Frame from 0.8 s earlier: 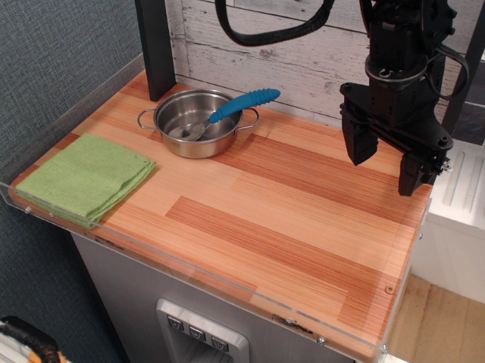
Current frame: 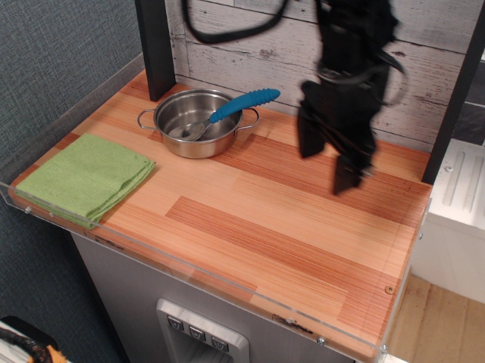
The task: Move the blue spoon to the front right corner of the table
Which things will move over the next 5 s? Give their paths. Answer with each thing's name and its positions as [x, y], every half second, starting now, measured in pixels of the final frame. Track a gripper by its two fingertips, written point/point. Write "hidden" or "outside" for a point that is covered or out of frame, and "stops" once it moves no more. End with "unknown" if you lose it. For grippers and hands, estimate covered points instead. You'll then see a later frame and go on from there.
blue-handled spoon: [227, 113] [227, 113] [227, 113] [227, 113] [227, 112] [226, 109] [227, 94] [228, 77] [244, 69] [275, 115] [312, 186]
black robot gripper: [305, 157]/[338, 194] [238, 112]/[251, 133] [202, 86]/[209, 104] [205, 104]/[212, 122] [206, 116]/[213, 134] [208, 126]/[212, 135] [209, 114]/[213, 121] [211, 97]/[215, 104] [224, 90]/[230, 97] [256, 135]/[266, 142] [291, 205]/[310, 216]

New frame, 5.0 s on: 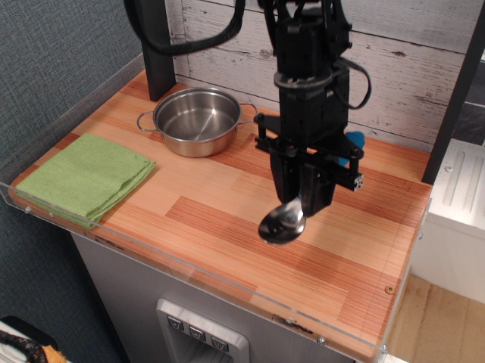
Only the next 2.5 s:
blue-handled spoon: [312, 186] [339, 226] [359, 251] [371, 256] stops
black robot gripper: [291, 205]/[310, 216] [318, 247]/[338, 258] [335, 271]/[363, 282] [337, 265]/[385, 282] [306, 216]/[352, 242] [275, 169]/[316, 203]

